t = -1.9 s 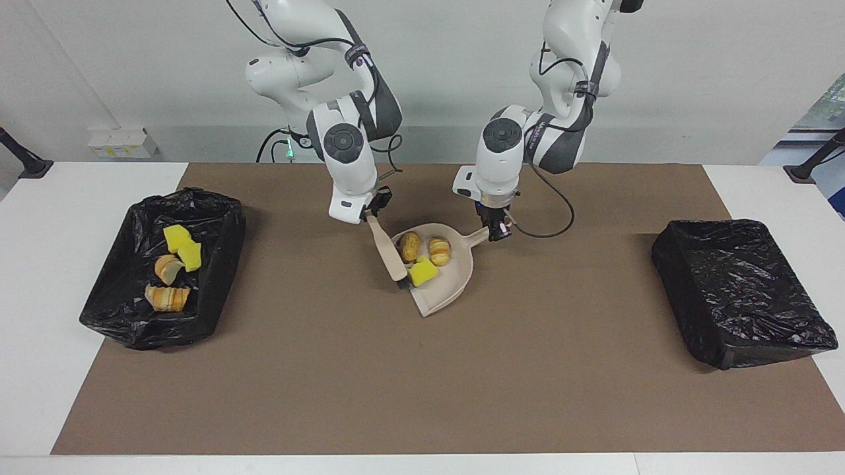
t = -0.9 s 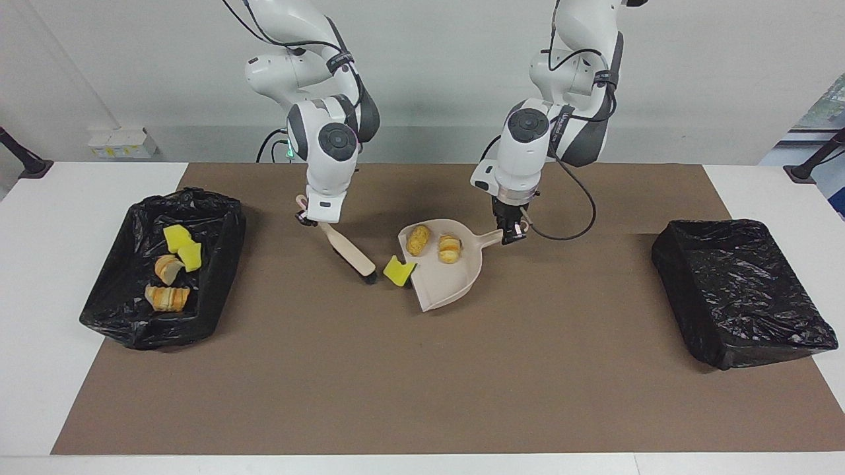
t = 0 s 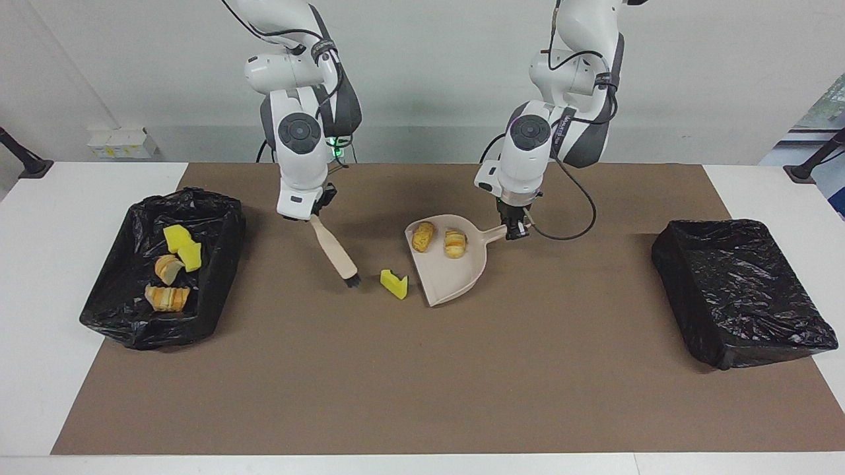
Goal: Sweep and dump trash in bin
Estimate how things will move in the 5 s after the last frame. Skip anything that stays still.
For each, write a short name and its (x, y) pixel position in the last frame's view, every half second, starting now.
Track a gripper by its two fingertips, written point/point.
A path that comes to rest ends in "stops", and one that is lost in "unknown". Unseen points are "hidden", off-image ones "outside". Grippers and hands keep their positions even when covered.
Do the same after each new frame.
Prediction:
beige hand brush: (331, 245) (311, 249) (351, 267) (390, 259) (399, 251) (368, 248) (382, 240) (402, 220) (417, 189) (424, 187) (424, 189)
beige dustpan: (450, 256) (450, 266) (452, 272) (450, 270) (452, 268) (472, 270) (529, 258) (611, 246) (721, 236) (780, 250) (807, 253)
yellow sponge piece: (393, 282) (393, 282) (393, 282) (419, 280) (444, 276) (462, 281) (519, 270) (602, 257) (714, 246) (765, 262) (775, 270)
golden oval bread roll: (422, 236) (422, 245) (422, 250) (424, 250) (431, 248) (449, 248) (502, 236) (580, 224) (684, 215) (735, 232) (742, 242)
striped croissant piece: (454, 243) (454, 253) (455, 257) (454, 256) (458, 254) (477, 257) (532, 247) (611, 236) (718, 224) (769, 236) (771, 241)
robot's left gripper: (504, 229)/(508, 238) (504, 238)/(509, 248) (506, 241)/(511, 251) (503, 243)/(507, 253) (507, 243)/(511, 254) (521, 247)/(525, 258) (563, 242)/(569, 252) (669, 229)/(676, 240) (800, 209)/(810, 219) outside outside
robot's right gripper: (307, 219)/(316, 215) (288, 217)/(298, 213) (325, 238)/(334, 234) (370, 230)/(379, 226) (385, 222)/(393, 217) (346, 218)/(354, 214) (350, 214)/(360, 210) (391, 192)/(401, 190) (409, 162)/(418, 162) (416, 165)/(425, 164) (412, 167)/(433, 165)

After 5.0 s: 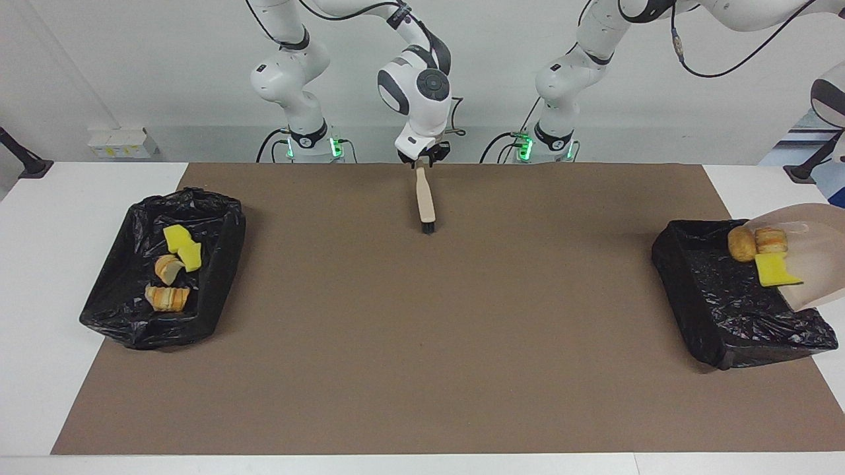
beige dustpan: (808, 253) (830, 238) (797, 240) (629, 249) (539, 256) (469, 272) (445, 295) (440, 304) stops
golden oval bread roll: (742, 243) (697, 240) stops
striped croissant piece: (771, 241) (726, 249) stops
robot's left gripper: outside outside outside (695, 217)/(701, 229) (551, 218)/(559, 227) (476, 226)/(488, 232) (438, 248)/(450, 249) (429, 252)/(443, 252) (450, 253)/(488, 254) (528, 237)/(568, 242) (579, 189)/(624, 196)
robot's right gripper: (411, 167)/(434, 165) (367, 187)/(403, 182) (301, 211)/(340, 205) (223, 217)/(263, 215) (193, 193)/(237, 195) (186, 169)/(230, 174) (187, 173)/(232, 178) (197, 174)/(242, 178) stops

